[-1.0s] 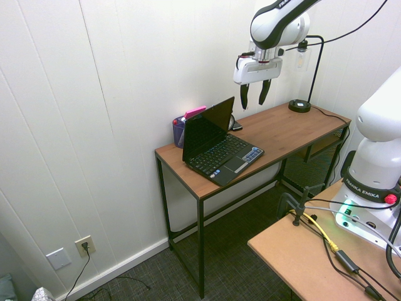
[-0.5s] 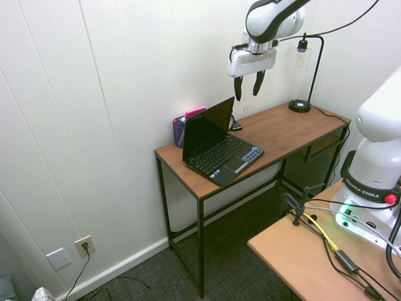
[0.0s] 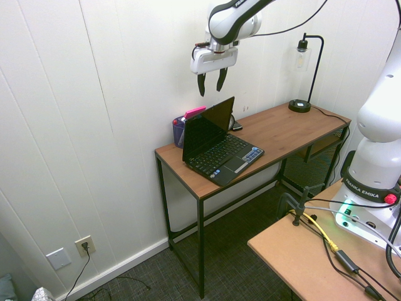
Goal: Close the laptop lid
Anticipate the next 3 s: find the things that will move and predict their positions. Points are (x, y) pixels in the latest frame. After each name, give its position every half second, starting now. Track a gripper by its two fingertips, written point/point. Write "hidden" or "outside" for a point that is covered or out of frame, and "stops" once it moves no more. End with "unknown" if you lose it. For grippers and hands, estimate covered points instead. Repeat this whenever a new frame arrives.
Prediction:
black laptop: (219, 145) (219, 145) (219, 145) (220, 146) (222, 149) (225, 155) (225, 158)
robot gripper: (202, 97)/(218, 92) (202, 106)/(213, 102) (202, 114)/(208, 112) (208, 118)/(211, 118) (215, 126)/(217, 126) (226, 141)/(228, 141) (233, 150)/(235, 150)

